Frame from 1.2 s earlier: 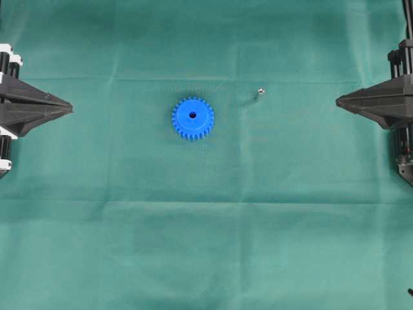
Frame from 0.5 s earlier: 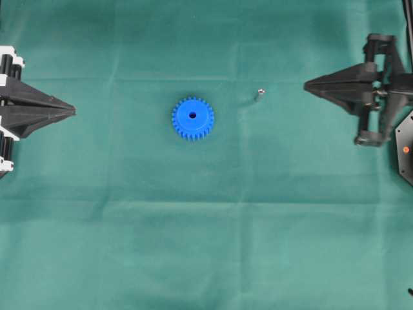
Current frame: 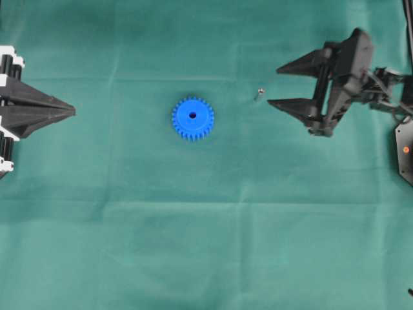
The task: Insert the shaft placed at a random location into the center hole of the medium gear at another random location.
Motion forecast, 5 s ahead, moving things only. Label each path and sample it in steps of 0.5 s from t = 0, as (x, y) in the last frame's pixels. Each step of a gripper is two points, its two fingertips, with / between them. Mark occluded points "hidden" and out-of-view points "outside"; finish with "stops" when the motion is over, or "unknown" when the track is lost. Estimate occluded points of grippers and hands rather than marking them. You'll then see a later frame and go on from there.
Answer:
small metal shaft: (259, 95) (259, 95) (259, 92) (262, 86) (268, 79) (249, 86) (216, 95) (191, 103) (190, 106) stops
robot's right gripper: (265, 102)/(274, 67) (253, 102)/(263, 71) (255, 92)/(258, 83) (256, 89)/(257, 84) (265, 76)/(267, 71) (257, 80)/(259, 75) (200, 96)/(201, 90) (182, 99)/(183, 93) (180, 103)/(181, 98) (181, 101)/(182, 95) (182, 105)/(183, 99)

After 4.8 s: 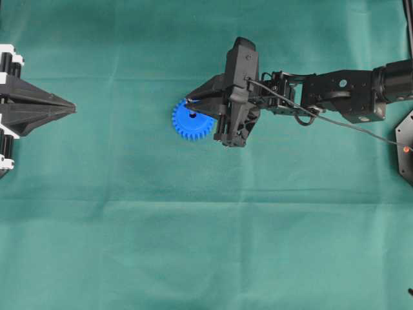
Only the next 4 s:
small metal shaft: (190, 105) (189, 107) (191, 107) (191, 107) (192, 110) (194, 112) stops
robot's right gripper: (182, 103)/(183, 97) (181, 105)/(182, 100) (182, 104)/(183, 98) (184, 105)/(185, 99) (185, 109)/(186, 103) (186, 113)/(187, 108) (186, 113)/(188, 107) (183, 131)/(190, 95) (181, 122)/(187, 83)

